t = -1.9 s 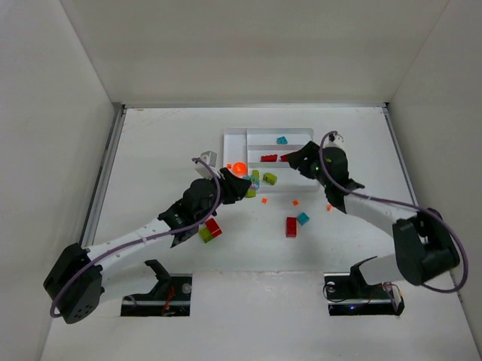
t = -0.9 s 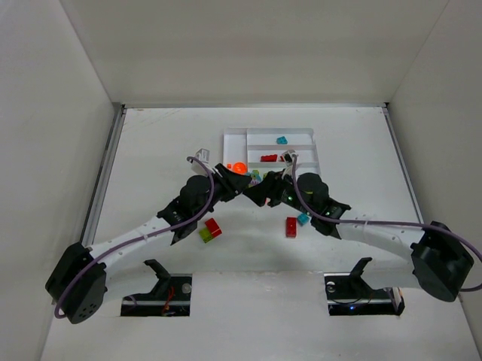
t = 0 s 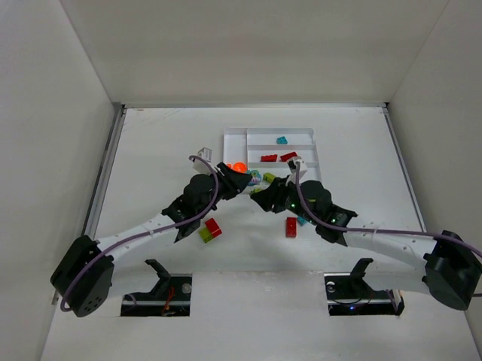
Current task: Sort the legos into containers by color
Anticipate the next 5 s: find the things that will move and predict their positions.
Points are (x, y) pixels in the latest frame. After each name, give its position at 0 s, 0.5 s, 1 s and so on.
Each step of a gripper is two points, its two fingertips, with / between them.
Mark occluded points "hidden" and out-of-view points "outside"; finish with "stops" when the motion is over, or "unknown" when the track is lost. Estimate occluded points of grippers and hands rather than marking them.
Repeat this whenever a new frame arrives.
rounded teal brick: (253, 178) (247, 173) (254, 169) (257, 156) (263, 141) (266, 131) (266, 137) stops
small green brick: (256, 191) (277, 179) hidden hidden (285, 176) stops
robot's left gripper: (244, 178)/(250, 175) (238, 173)/(245, 170) (244, 168)/(252, 166) (247, 155)/(255, 153) (255, 142)/(262, 140) (260, 129)/(267, 127) (258, 132)/(268, 129) (253, 140)/(261, 139) (259, 192)/(268, 194) (256, 201)/(266, 204) (261, 199)/(268, 202)
robot's right gripper: (252, 195)/(258, 193) (273, 180)/(280, 180) (283, 171)/(290, 173) (278, 170)/(292, 173) (292, 168)/(304, 171) (290, 174)/(302, 177) (290, 172)/(302, 175) (299, 175)/(301, 175) (301, 178)/(303, 179) (301, 189)/(304, 190) (300, 190)/(304, 191)

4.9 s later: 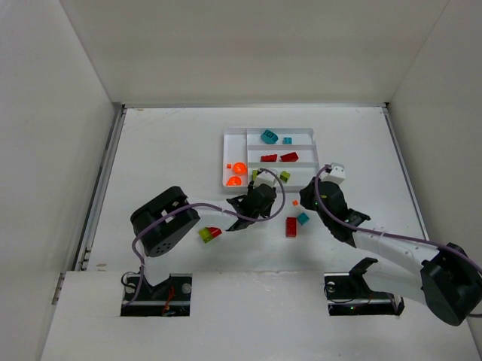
robot's left gripper: (260, 199)/(268, 202) (263, 199)/(267, 200) (260, 197)/(265, 199) (245, 194)/(249, 195) (241, 191)/(246, 192) (234, 182)/(239, 183) (233, 163)/(239, 163) (224, 160)/(233, 159) (195, 172)/(206, 168) (211, 175)/(222, 173) (219, 177)/(230, 176)
robot's right gripper: (301, 191)/(304, 191) (298, 191)/(305, 193) (292, 200)/(302, 202) (286, 200)/(295, 201) (285, 200)/(289, 201) (287, 201)/(289, 201) (269, 193)/(271, 193) (252, 184)/(254, 184) (232, 174)/(242, 174) (308, 184)/(309, 185) (331, 200)/(338, 205)

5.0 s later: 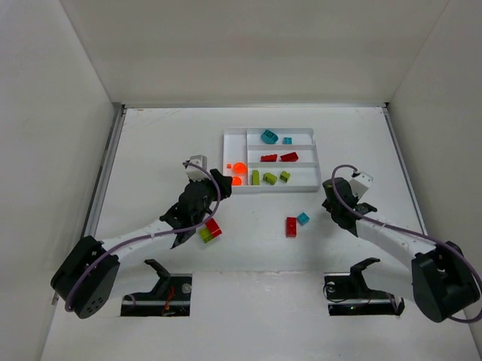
wide red brick: (213, 227) (213, 227) (213, 227) (213, 227) (213, 227) (213, 227) (213, 227) (214, 226) (219, 220) (242, 197) (243, 196)
lime green brick: (206, 235) (206, 235) (206, 235) (206, 235) (206, 235) (206, 235) (206, 235) (206, 234) (212, 227) (233, 203) (234, 201)
robot's left gripper: (219, 177)/(230, 176) (221, 179)/(233, 178) (222, 179)/(233, 178) (207, 171)/(218, 169) (193, 176)/(205, 172) (193, 175)/(202, 171) (195, 177)/(199, 175) (180, 202)/(190, 197) (183, 210)/(198, 204) (208, 207)/(223, 201) (219, 201)/(232, 196)
robot's right gripper: (331, 200)/(338, 205) (326, 204)/(332, 207) (329, 201)/(330, 201) (254, 165)/(255, 165) (234, 168)/(242, 170) (231, 193)/(240, 191) (211, 234)/(225, 225) (210, 232)/(219, 227) (218, 221)/(225, 218) (241, 200)/(248, 199) (240, 199)/(247, 199)

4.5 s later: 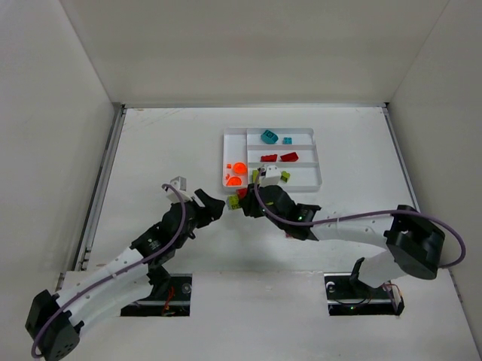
wide red brick: (243, 196) (243, 196) (243, 195) (243, 194) (270, 170) (305, 150) (308, 152) stops
lime green brick: (233, 202) (234, 201) (236, 200) (236, 199) (232, 201) (238, 209) (240, 209) (242, 209) (241, 211) (242, 214) hidden
long teal brick: hidden hidden hidden hidden (236, 202) (243, 210) (246, 210) (247, 211) (245, 215) hidden hidden
robot's left gripper: (208, 207)/(223, 201) (219, 201)/(232, 196) (222, 202)/(234, 196) (225, 199)/(234, 195) (220, 201)/(229, 197) (228, 207)/(237, 205) (229, 207)/(239, 205) (232, 206)/(241, 203) (234, 209)/(241, 206) (236, 212)/(242, 208) (239, 218)/(245, 214)
robot's right gripper: (241, 200)/(248, 199) (240, 199)/(247, 199) (240, 198)/(247, 198) (241, 198)/(247, 198) (271, 169)/(276, 171) (302, 151)/(308, 154) (306, 152)/(316, 157) (299, 162)/(309, 166) (249, 210)/(262, 200) (239, 225)/(252, 209) (235, 229)/(245, 213)

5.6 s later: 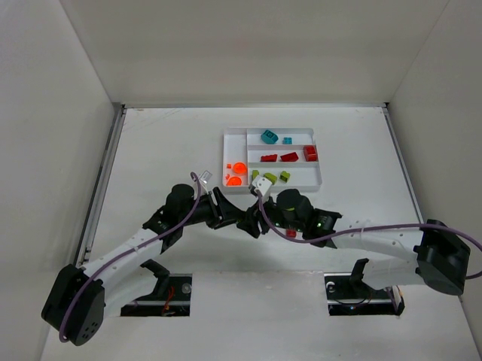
long teal brick: hidden hidden hidden (234, 190) (233, 192) (235, 192) (225, 187) (232, 196) (239, 198) (245, 187) (250, 171)
robot's left gripper: (239, 218)/(245, 214) (229, 208)/(239, 200) (222, 203)/(233, 199) (225, 198)/(238, 196) (230, 192)/(236, 191) (231, 191)/(236, 190) (221, 190)/(227, 189) (230, 200)/(236, 200) (237, 202)/(242, 202) (242, 194)/(247, 194) (247, 170)/(252, 170)
robot's right gripper: (237, 225)/(244, 214) (238, 215)/(246, 206) (236, 188)/(247, 185) (227, 178)/(238, 178) (226, 181)/(237, 183) (232, 180)/(241, 182) (268, 156)/(277, 160) (296, 128)/(306, 133) (296, 130)/(306, 134) (289, 159)/(300, 161) (290, 172)/(306, 176)

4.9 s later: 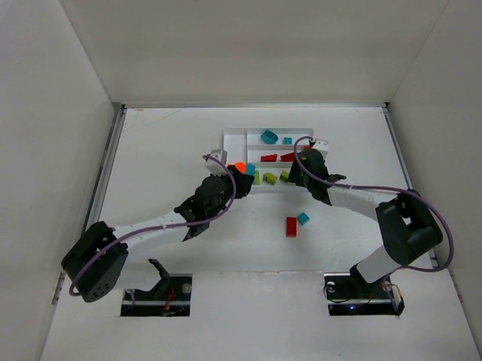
long teal brick: (250, 171) hidden hidden hidden (254, 138) stops
long red brick: (291, 227) (291, 227) (291, 227) (291, 227) (291, 227) (290, 227) (285, 227) hidden (266, 153) (256, 146) (254, 150)
robot's left gripper: (247, 176)/(252, 176) (250, 146)/(256, 145) (252, 138)/(258, 137) (250, 138)/(261, 136) (244, 139)/(253, 138) (235, 183)/(244, 183) (215, 186)/(226, 184) stops
robot's right gripper: (291, 173)/(304, 176) (298, 168)/(315, 174) (292, 179)/(309, 183) (291, 177)/(308, 181) (293, 188)/(294, 188) (290, 220)/(303, 223) (283, 226)/(295, 228) (282, 229)/(289, 230) (266, 174)/(274, 176) (252, 147)/(257, 151) (253, 147)/(257, 153)

